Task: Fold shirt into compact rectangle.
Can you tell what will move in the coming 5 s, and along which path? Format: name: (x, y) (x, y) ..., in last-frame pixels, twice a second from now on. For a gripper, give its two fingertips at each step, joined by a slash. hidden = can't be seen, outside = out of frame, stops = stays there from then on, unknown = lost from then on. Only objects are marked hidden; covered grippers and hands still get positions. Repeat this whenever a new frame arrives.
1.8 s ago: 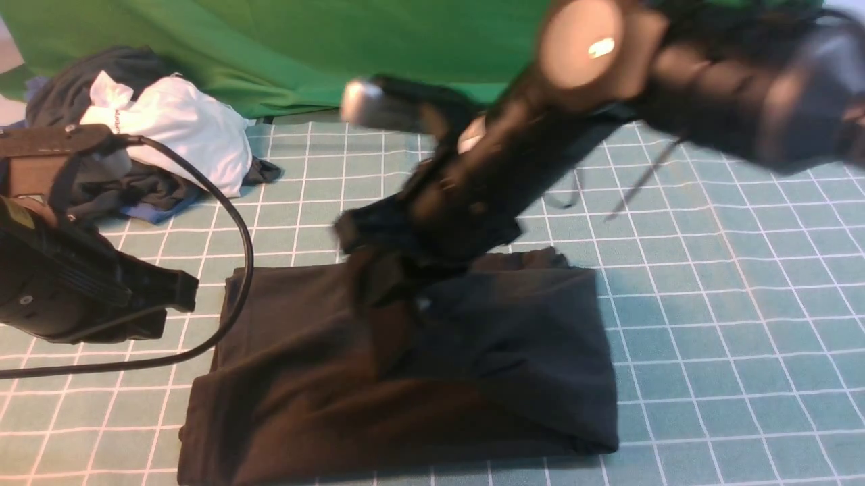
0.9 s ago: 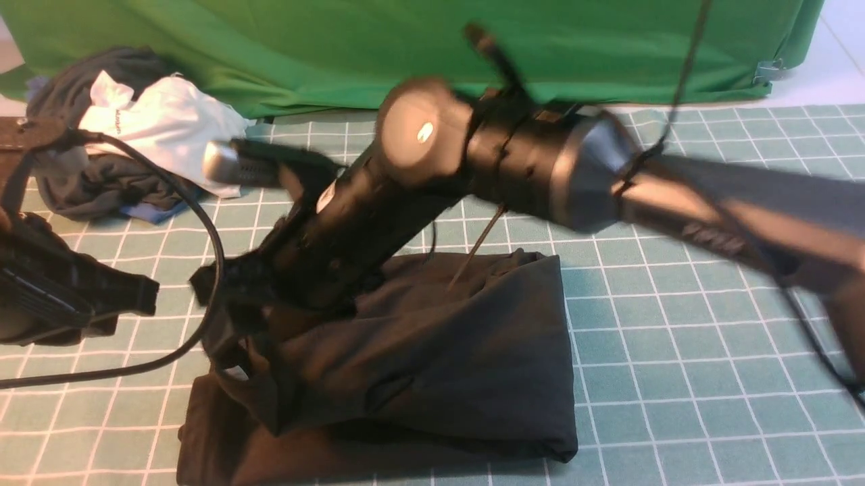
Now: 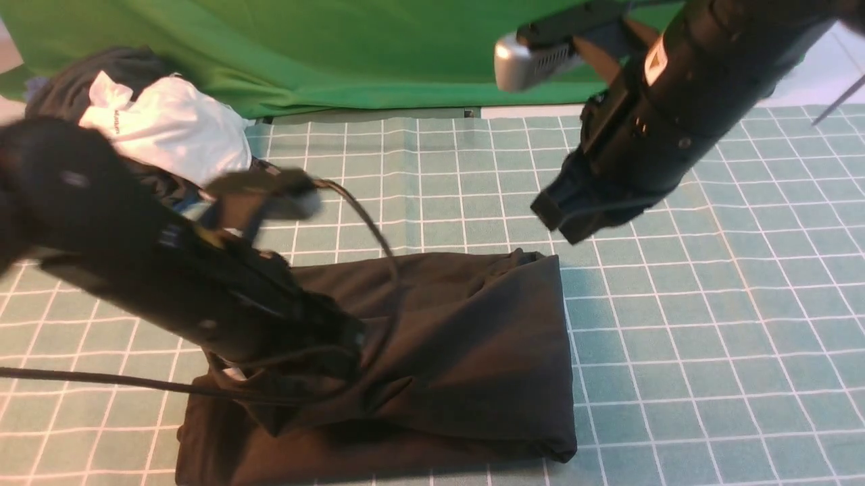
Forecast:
robot's left gripper: (326, 361)/(353, 366) (250, 390)/(255, 391) (220, 385)/(221, 385) (204, 403)/(206, 403) (182, 384)/(183, 384) (219, 379)/(232, 378) (232, 391)/(270, 391) (233, 373)/(234, 373) (199, 391)/(208, 392) (142, 370)/(197, 376) (258, 400)/(259, 400)
robot's right gripper: (521, 244)/(521, 244) (525, 266)/(525, 266) (429, 341)/(429, 340) (438, 444)/(439, 443) outside (442, 452)/(443, 452) (440, 438)/(441, 438) (440, 436)/(440, 436) (440, 436)/(440, 436) (450, 443)/(451, 442) (486, 434)/(486, 433)

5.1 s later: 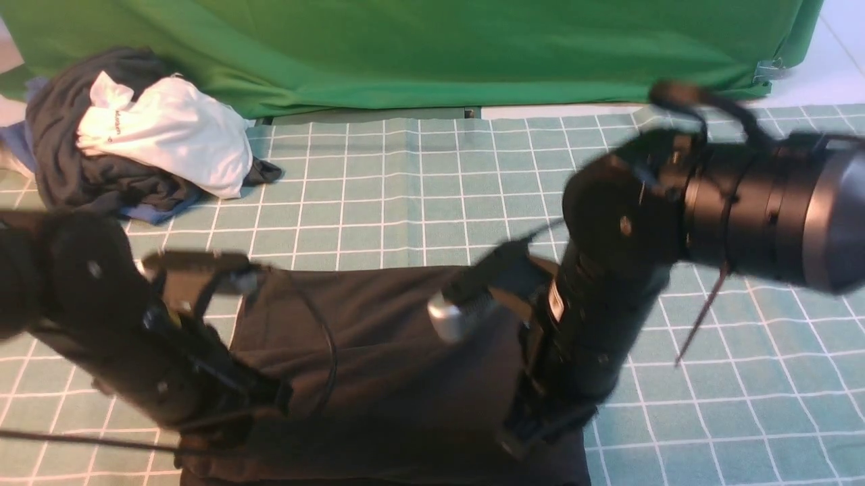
robot's left gripper: (247, 429)/(247, 429) (235, 438)/(236, 438) (300, 367)/(301, 367) (304, 462)/(305, 462) (245, 339)/(246, 339) (52, 315)/(54, 315) (38, 279)/(40, 279) (38, 279)/(40, 279) (24, 263)/(27, 263) (2, 374)/(4, 374) (31, 410)/(33, 410)
robot's right gripper: (503, 455)/(503, 454) outside (496, 429)/(497, 428) outside/(522, 485) (640, 232)/(642, 231) outside outside outside outside outside outside

